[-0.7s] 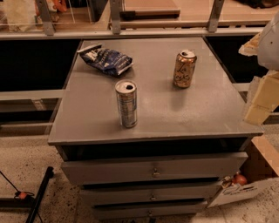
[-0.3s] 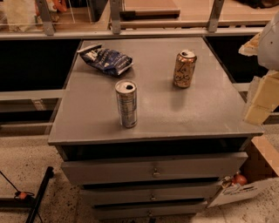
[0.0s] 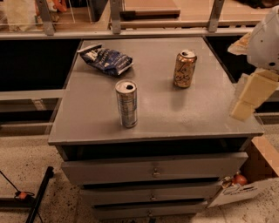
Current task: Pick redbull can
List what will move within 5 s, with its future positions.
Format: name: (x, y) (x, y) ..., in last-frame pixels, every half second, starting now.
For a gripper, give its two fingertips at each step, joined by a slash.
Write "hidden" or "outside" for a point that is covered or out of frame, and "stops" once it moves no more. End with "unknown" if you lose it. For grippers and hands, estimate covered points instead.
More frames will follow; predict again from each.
silver and blue Red Bull can: (127, 104) (127, 104) (127, 104) (127, 104) (127, 104) (127, 104) (126, 105) (126, 105) (124, 107) (126, 103) (136, 89)
robot gripper: (228, 50)/(233, 119) (191, 54)/(194, 119) (162, 54)/(162, 119) (151, 57)/(151, 121) (144, 62)/(146, 124) (139, 68)/(142, 124) (129, 76)/(132, 119) (120, 85)/(122, 114) (115, 89)/(117, 110) (116, 84)/(118, 102) (125, 70)/(128, 85)

